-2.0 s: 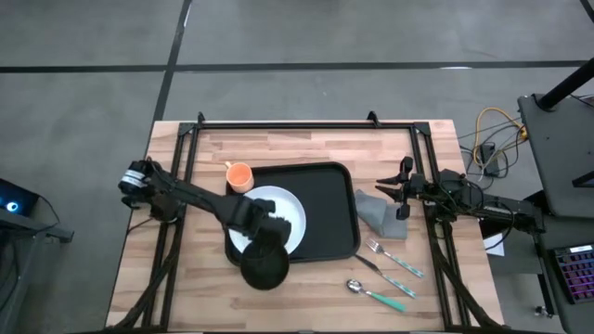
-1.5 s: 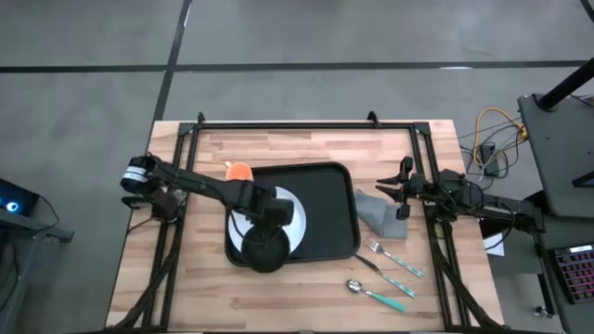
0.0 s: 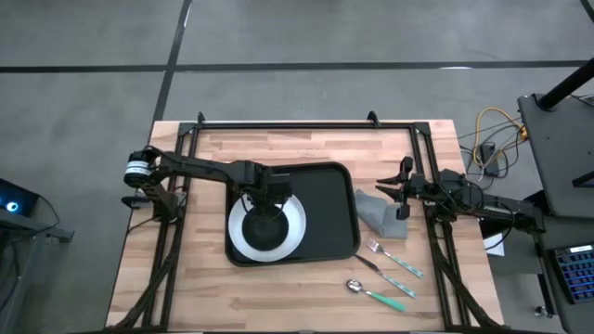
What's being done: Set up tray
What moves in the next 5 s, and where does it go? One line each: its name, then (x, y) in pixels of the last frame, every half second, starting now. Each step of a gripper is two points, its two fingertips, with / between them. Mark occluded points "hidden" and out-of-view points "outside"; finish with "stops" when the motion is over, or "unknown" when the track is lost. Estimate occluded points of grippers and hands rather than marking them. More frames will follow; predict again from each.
robot's left gripper: (269, 204)/(269, 204) (268, 204)/(268, 205) (268, 204)/(268, 204) (268, 202)/(268, 206) (268, 201)/(268, 205) (270, 198)/(270, 203) (276, 196)/(277, 200) (291, 235)/(290, 240) (271, 293)/(268, 297) (244, 281)/(240, 285) (206, 249)/(202, 253)

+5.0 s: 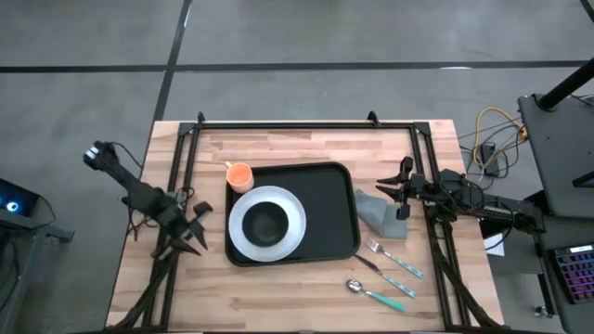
robot's left gripper: (206, 249)/(202, 253) (188, 250)/(184, 255) (189, 253)/(185, 257) (194, 255)/(189, 259) (202, 257)/(198, 261) stops

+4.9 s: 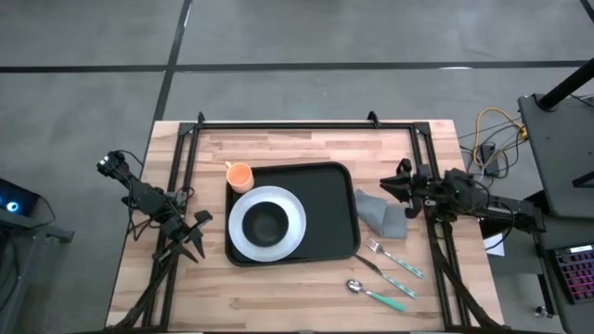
robot's right gripper: (380, 185)/(380, 182) (393, 186)/(391, 183) (377, 191)/(376, 189) (389, 198)/(392, 198) (373, 230)/(375, 230) (383, 217)/(385, 216) (401, 222)/(404, 222) (394, 221)/(397, 221) (389, 217)/(392, 216) (383, 210)/(393, 208) (377, 215)/(386, 214)

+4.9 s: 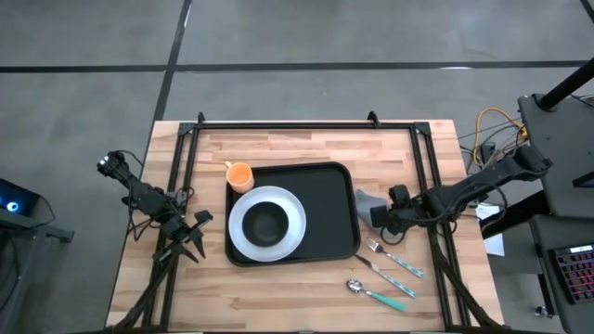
gray cloth napkin: (381, 215) (381, 214) (380, 206) (364, 189) (349, 173) (336, 163) (333, 180) (329, 198) (332, 204) stops
robot's right gripper: (377, 215)/(387, 213) (374, 213)/(380, 211) (376, 199)/(376, 199) (379, 157)/(379, 157) (349, 140)/(349, 140) (325, 159)/(325, 159) (324, 181)/(324, 181) (329, 211)/(329, 211) (339, 222)/(339, 222) (350, 227)/(349, 222) (344, 211)/(344, 202)

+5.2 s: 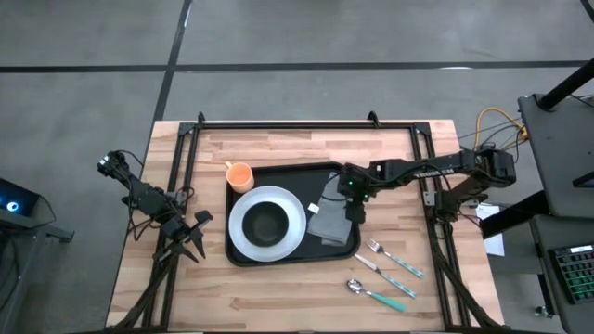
robot's right gripper: (344, 208)/(345, 199) (337, 210)/(338, 201) (336, 210)/(333, 201) (339, 207)/(338, 198) (358, 223)/(360, 214) (371, 244)/(375, 234) (384, 253)/(388, 243) (396, 253)/(401, 245) (394, 258)/(399, 250) (395, 262)/(397, 258) (404, 239)/(405, 239)

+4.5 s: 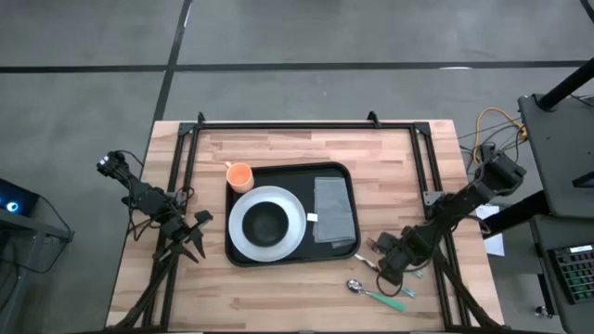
fork with patterned teal handle: (394, 258) (397, 248) (399, 238) (380, 232) (348, 216) (336, 213) stops
robot's right gripper: (395, 262)/(397, 258) (404, 239)/(405, 239) (402, 232)/(402, 232) (381, 232)/(381, 232) (342, 214)/(342, 214) (331, 214)/(331, 214) (332, 210)/(332, 210) (334, 214)/(334, 214) (332, 214)/(332, 214) (331, 213)/(337, 212) (333, 213)/(339, 211)

